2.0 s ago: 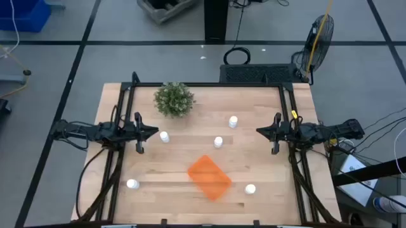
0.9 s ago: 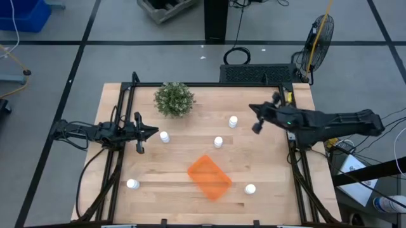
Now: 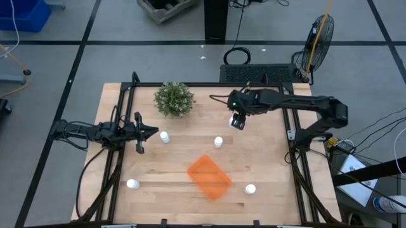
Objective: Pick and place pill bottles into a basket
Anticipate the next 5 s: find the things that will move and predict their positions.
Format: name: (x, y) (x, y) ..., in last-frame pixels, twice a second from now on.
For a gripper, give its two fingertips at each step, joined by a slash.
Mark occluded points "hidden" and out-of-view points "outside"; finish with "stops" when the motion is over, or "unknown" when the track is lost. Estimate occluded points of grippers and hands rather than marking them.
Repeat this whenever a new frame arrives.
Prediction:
white pill bottle: (233, 122) (233, 122) (233, 122) (233, 122) (233, 122) (233, 122) (233, 122) hidden (217, 127) (213, 140) (208, 150)
robot's right gripper: (235, 115)/(238, 107) (232, 120)/(236, 111) (232, 124)/(236, 113) (230, 125)/(234, 114) (230, 123)/(234, 113) (229, 125)/(233, 114) (230, 125)/(234, 115) (230, 122)/(231, 117) (221, 122)/(222, 116) (214, 147)/(213, 140) (210, 159)/(209, 152)

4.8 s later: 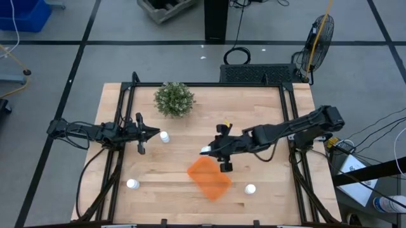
white pill bottle: (208, 150) hidden hidden (204, 163) (206, 163) (206, 162) stops
robot's right gripper: (210, 153)/(209, 146) (208, 166)/(207, 159) (206, 167)/(205, 161) (205, 164)/(204, 158) (206, 165)/(205, 159) (205, 167)/(204, 153) (201, 157)/(201, 141) (217, 130)/(221, 114) (247, 122)/(252, 108) (252, 123)/(256, 111) (252, 122)/(256, 111)

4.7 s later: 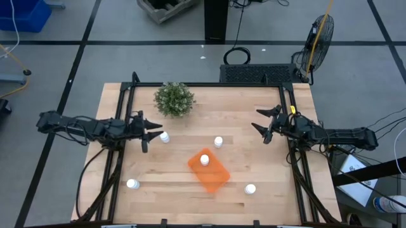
white pill bottle: (164, 137) (164, 137) (164, 137) (164, 137) (164, 137) (164, 137) (165, 137) (168, 139) (172, 140) (181, 143) (191, 156)
robot's left gripper: (163, 126)/(164, 132) (162, 122)/(165, 131) (163, 121)/(167, 132) (163, 128)/(165, 139) (163, 129)/(165, 140) (164, 131)/(166, 141) (164, 132)/(166, 142) (164, 129)/(166, 138) (172, 135)/(173, 141) (182, 137)/(181, 144) (192, 150)/(190, 158)

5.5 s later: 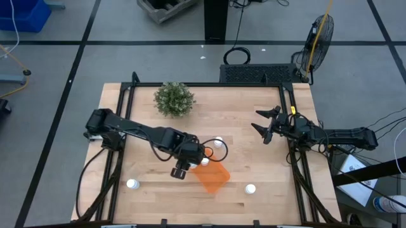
robot's left gripper: (193, 157)/(191, 164) (195, 158)/(193, 165) (195, 159)/(193, 165) (194, 158)/(192, 165) (194, 161)/(192, 167) (196, 158)/(192, 169) (196, 155)/(192, 170) (192, 154)/(186, 170) (178, 144)/(174, 162) (164, 151)/(157, 166) (166, 143)/(162, 159)

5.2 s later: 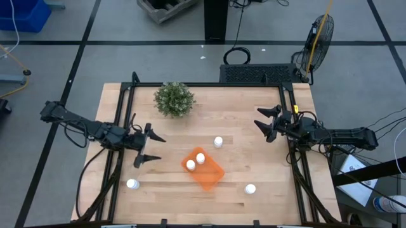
robot's left gripper: (166, 141)/(162, 158) (156, 143)/(154, 158) (134, 167)/(136, 181) (131, 169)/(135, 184) (127, 172)/(133, 186) (131, 174)/(137, 188) (130, 178)/(135, 192) stops

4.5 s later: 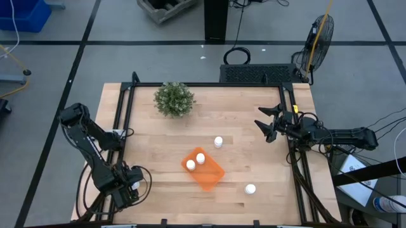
white pill bottle: (133, 184) (133, 184) (134, 185) (136, 184) (147, 181) (159, 177) hidden hidden hidden hidden (203, 168)
robot's left gripper: (130, 176)/(135, 191) (130, 177)/(135, 191) (129, 178)/(133, 191) (131, 181)/(132, 188) (141, 179)/(142, 186) (163, 158)/(163, 166) (186, 153)/(184, 160) (194, 159)/(192, 166) (195, 162)/(193, 168) (199, 163)/(196, 170) (201, 163)/(198, 169)

